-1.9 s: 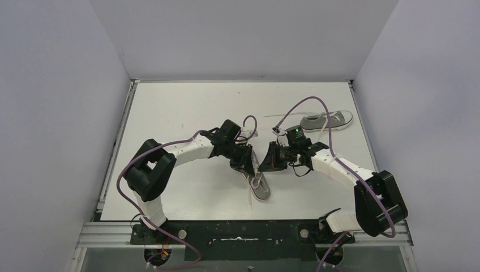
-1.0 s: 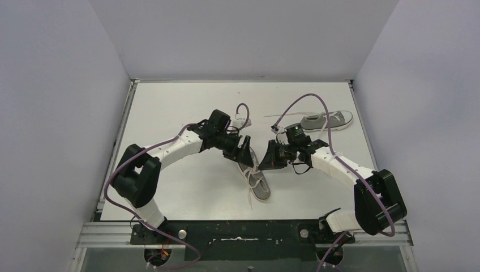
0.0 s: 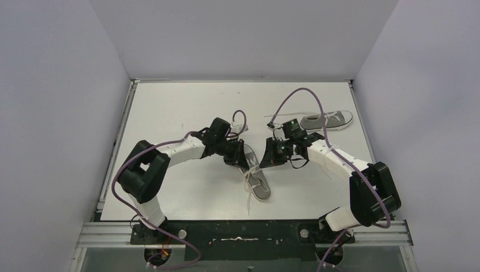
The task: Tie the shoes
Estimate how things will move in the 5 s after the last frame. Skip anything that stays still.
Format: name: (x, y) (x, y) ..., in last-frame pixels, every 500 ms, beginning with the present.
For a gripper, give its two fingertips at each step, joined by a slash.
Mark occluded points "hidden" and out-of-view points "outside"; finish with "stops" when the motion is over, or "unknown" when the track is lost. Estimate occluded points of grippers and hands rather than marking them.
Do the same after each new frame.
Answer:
robot's right gripper: (261, 166)/(262, 166) (254, 169)/(263, 164) (247, 192)/(251, 181) (248, 196)/(249, 187) (252, 188)/(252, 186) (268, 169)/(270, 168) (285, 179)/(286, 180) (278, 188)/(279, 188) (277, 188)/(278, 189) (295, 183)/(297, 183) (272, 173)/(281, 169)

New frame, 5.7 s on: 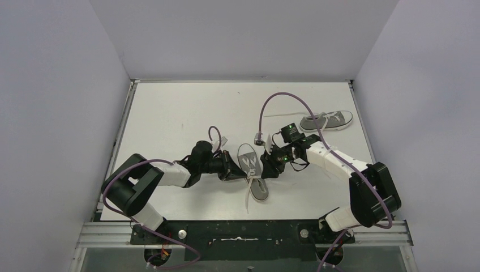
robot's left gripper: (246, 175)/(247, 175) (250, 168)/(250, 167) (250, 168)/(250, 168) (250, 168)/(250, 168) (244, 177)/(245, 176) (237, 177)/(244, 176) (245, 159)/(252, 161) (250, 152)/(251, 153) (257, 163)/(258, 163) (247, 168)/(250, 170) (245, 171)/(250, 173)
robot's right gripper: (262, 177)/(264, 170) (260, 176)/(261, 173) (257, 178)/(259, 173) (255, 178)/(255, 177) (257, 175)/(258, 174) (252, 178)/(253, 178) stops

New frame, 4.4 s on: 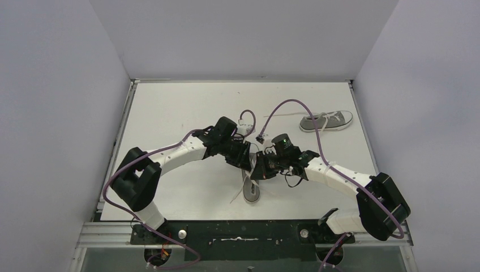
robot's right gripper: (251, 177)/(252, 177) (251, 177)/(252, 177) (251, 177)/(252, 177) (251, 176)/(252, 176) (252, 175)/(254, 175) (250, 172)/(252, 172) (251, 173)/(254, 173) (254, 167)/(258, 167) (250, 169)/(253, 169) stops

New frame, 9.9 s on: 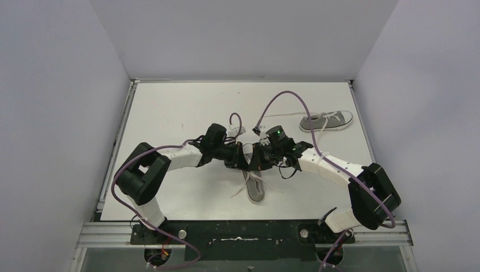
robot's left gripper: (250, 170)/(251, 170) (251, 169)/(251, 169) (251, 164)/(251, 164) (249, 162)/(249, 162) (252, 167)/(252, 167) (253, 165)/(253, 164) (253, 163)/(254, 163) stops
robot's right gripper: (248, 169)/(249, 169) (250, 169)/(251, 169) (248, 166)/(249, 166) (246, 164)/(248, 164) (246, 166)/(247, 166) (255, 161)/(262, 161) (258, 164)/(262, 164) (255, 164)/(257, 164) stops

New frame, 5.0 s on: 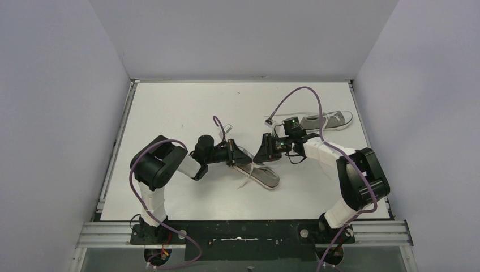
robot's left gripper: (253, 160)/(253, 160) (253, 160)/(253, 160) (251, 160)/(252, 160) (241, 157)/(247, 156) (240, 159)/(247, 159) (243, 158)/(251, 156) (250, 154)/(252, 153) (248, 152)/(249, 152) (243, 160)/(243, 160) stops
robot's right gripper: (253, 161)/(255, 161) (250, 160)/(253, 161) (251, 160)/(252, 160) (253, 159)/(254, 159) (256, 161)/(257, 161) (257, 161)/(258, 161) (257, 161)/(258, 161) (259, 162)/(260, 162) (260, 161)/(261, 161) (255, 159)/(261, 160) (263, 164)/(266, 158)

